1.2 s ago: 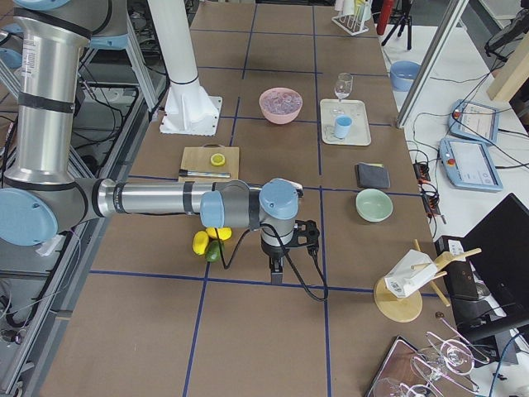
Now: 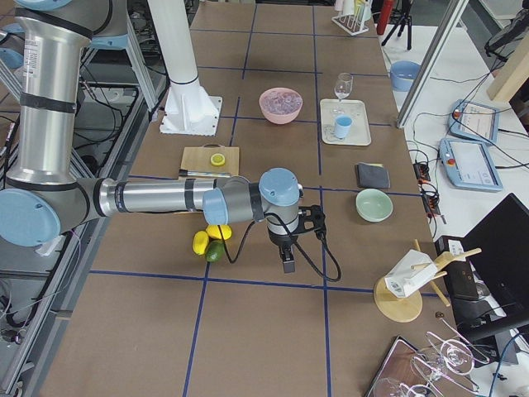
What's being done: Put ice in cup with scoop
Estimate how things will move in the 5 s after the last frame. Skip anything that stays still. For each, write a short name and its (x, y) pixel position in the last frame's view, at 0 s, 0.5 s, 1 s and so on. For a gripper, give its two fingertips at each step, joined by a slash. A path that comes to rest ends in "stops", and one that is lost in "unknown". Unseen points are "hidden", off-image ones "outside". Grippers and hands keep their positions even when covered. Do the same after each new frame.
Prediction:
robot's left gripper: outside outside (323, 9)/(312, 15) (310, 49)/(295, 51) (293, 81)/(277, 83) (288, 88)/(271, 90) (289, 93)/(272, 95) (289, 98)/(272, 99) stops
robot's right gripper: (283, 241)/(287, 269) (291, 233)/(295, 260) (296, 220)/(303, 246) (301, 199)/(309, 222) (301, 183)/(308, 205) (301, 177)/(307, 199) (298, 172)/(303, 194) (291, 161)/(295, 182) (270, 156)/(269, 175) (259, 170)/(258, 186) (256, 180)/(256, 193)

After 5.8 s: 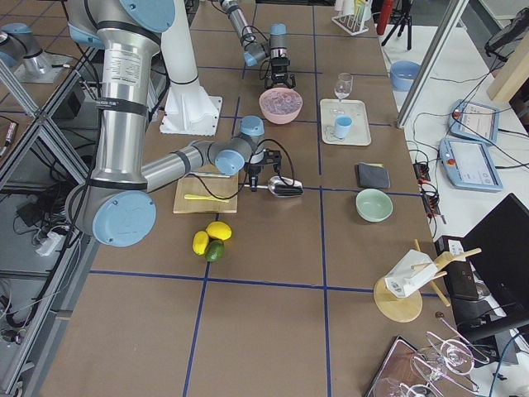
metal scoop: (281, 187) (286, 171) (290, 155) (289, 139) (283, 123) (277, 107) (274, 105) (274, 104) (275, 103) stops
robot's right gripper: (254, 187)/(254, 191) (255, 177)/(255, 181) (266, 166)/(268, 169) (272, 148)/(277, 150) (267, 123)/(271, 124) (263, 111)/(268, 112) (264, 107)/(269, 108) (261, 107)/(265, 107) (263, 105)/(267, 106) (267, 106)/(271, 107) (268, 111)/(272, 111)

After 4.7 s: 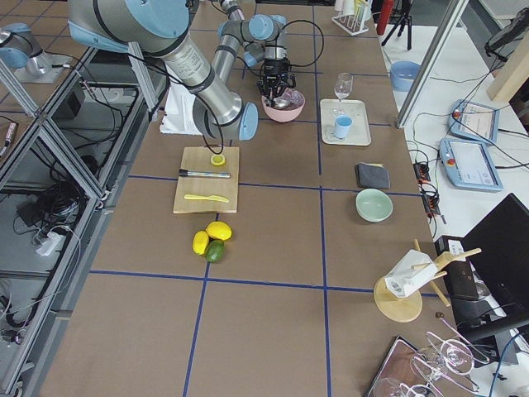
metal scoop: (279, 103) (279, 106) (279, 108) (280, 108) (280, 105) (281, 103) (287, 100) (299, 99) (319, 102) (330, 107) (337, 114)
robot's right gripper: (268, 108)/(272, 108) (268, 113)/(272, 113) (267, 120)/(271, 120) (268, 123)/(272, 124) (268, 122)/(272, 122) (269, 121)/(272, 122) (270, 116)/(274, 118) (283, 116)/(286, 118) (302, 115)/(305, 117) (319, 119)/(323, 120) (319, 122)/(323, 123)

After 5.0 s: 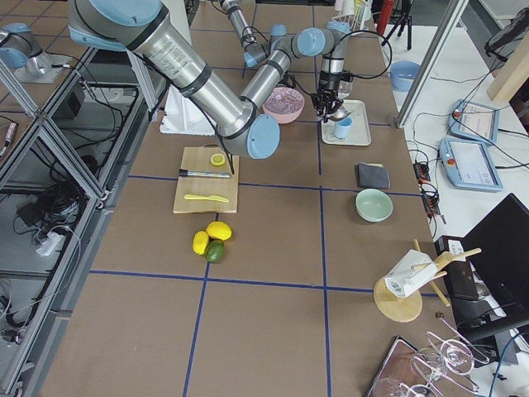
metal scoop: (337, 114) (336, 114) (334, 115) (333, 115) (334, 114) (331, 119) (326, 129) (321, 138) (311, 153) (295, 174) (289, 180)
robot's right gripper: (319, 122)/(323, 123) (318, 121)/(323, 123) (318, 121)/(323, 122) (318, 120)/(323, 121) (318, 120)/(323, 121) (321, 120)/(325, 122) (319, 121)/(323, 123) (298, 132)/(299, 136) (281, 157)/(281, 161) (268, 174)/(267, 178) (256, 179)/(256, 183)

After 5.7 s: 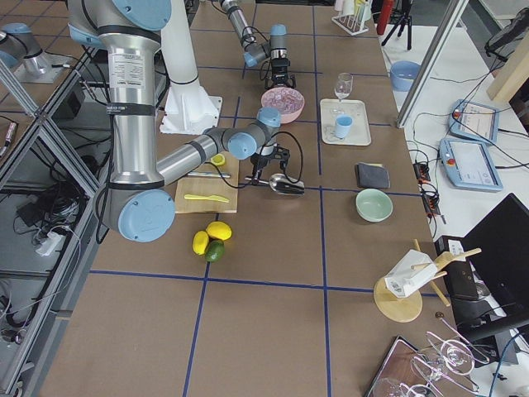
robot's left gripper: (289, 98)/(272, 99) (289, 98)/(272, 99) (289, 98)/(272, 99) (290, 97)/(273, 99) (299, 91)/(283, 93) (315, 75)/(300, 79) (330, 48)/(317, 54) (332, 7)/(325, 14) outside/(312, 2) outside/(301, 2) outside
robot's right gripper: (255, 181)/(254, 185) (254, 183)/(253, 187) (254, 181)/(253, 187) (266, 174)/(264, 191) (283, 186)/(289, 203) (288, 203)/(298, 224) (273, 232)/(280, 258) (275, 240)/(280, 267) (278, 241)/(284, 268) (280, 241)/(286, 268) (279, 236)/(285, 264)

